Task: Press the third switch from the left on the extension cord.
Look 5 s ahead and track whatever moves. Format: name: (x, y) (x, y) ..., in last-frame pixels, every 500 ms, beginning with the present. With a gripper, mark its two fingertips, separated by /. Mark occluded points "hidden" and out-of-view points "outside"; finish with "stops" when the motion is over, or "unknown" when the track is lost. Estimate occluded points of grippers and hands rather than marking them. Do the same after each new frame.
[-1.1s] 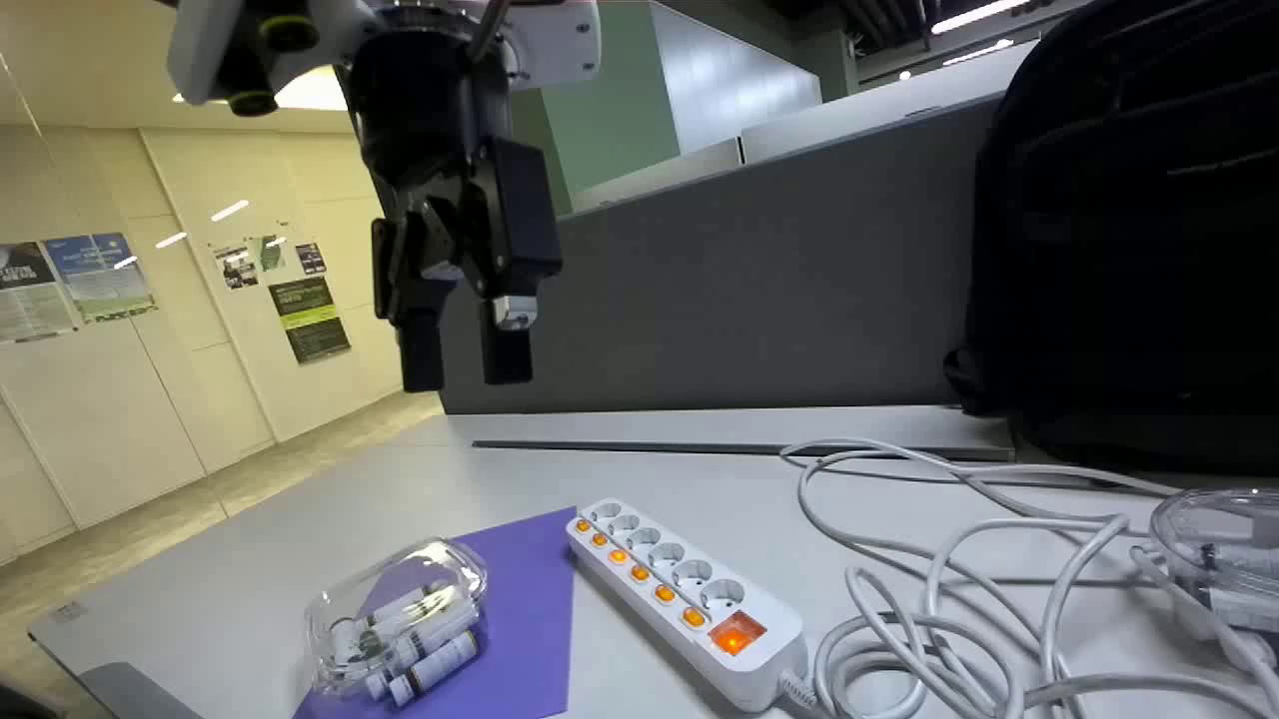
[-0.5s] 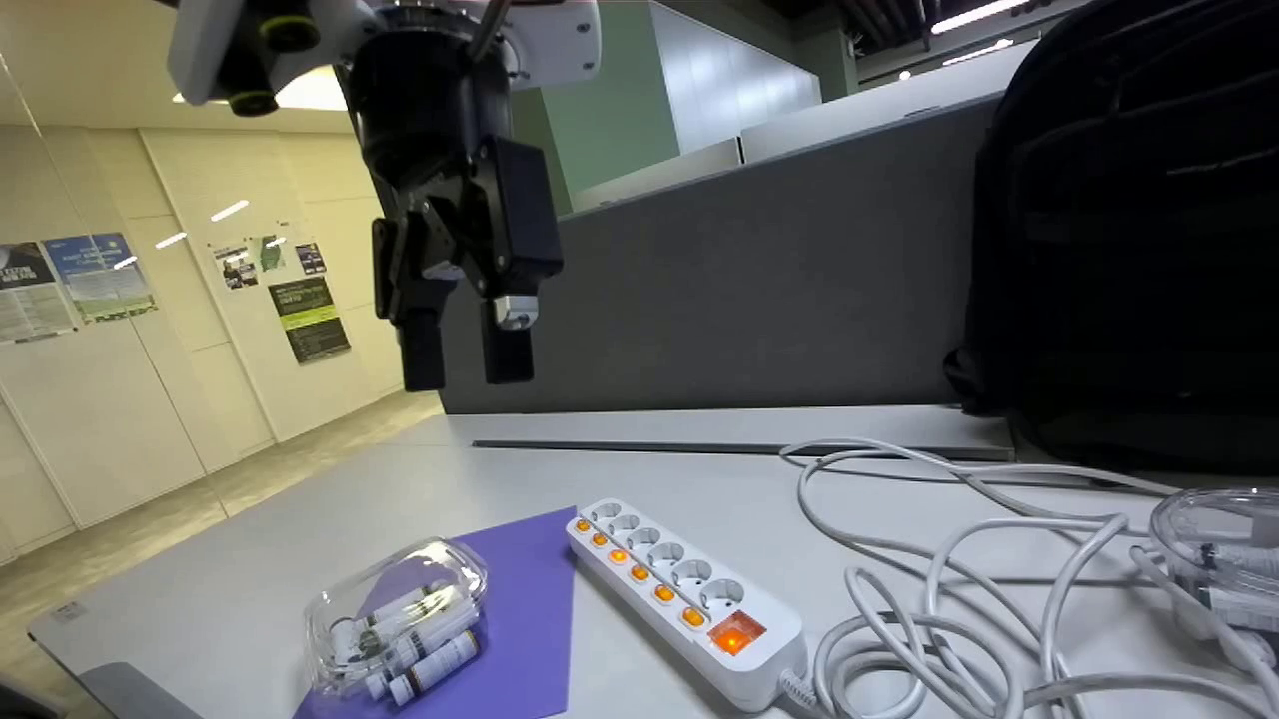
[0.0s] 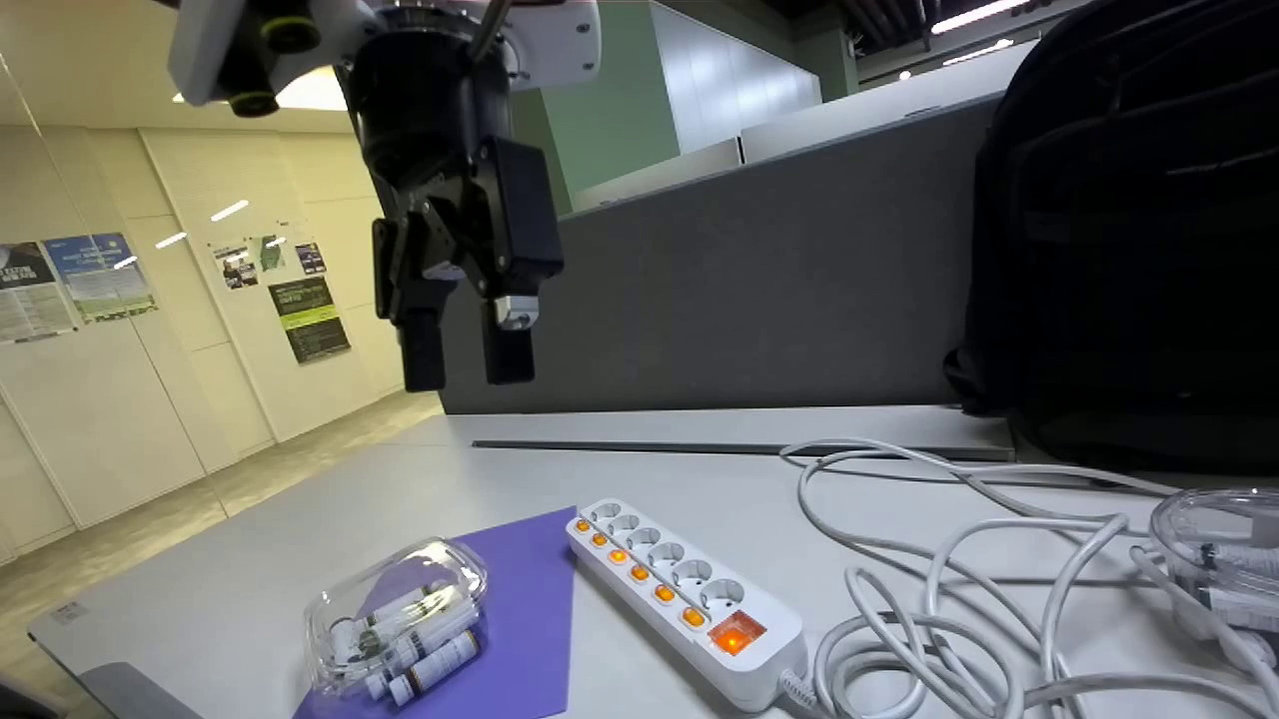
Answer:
gripper: (507, 386)/(428, 392) (575, 410)/(497, 412) (575, 444)/(522, 436) (565, 491)/(549, 484) (570, 498)/(569, 497) (578, 500)/(578, 500) (596, 517)/(595, 517) (603, 541)/(603, 541) (611, 542)/(610, 541) (616, 550)/(615, 550) (610, 556)/(610, 555)

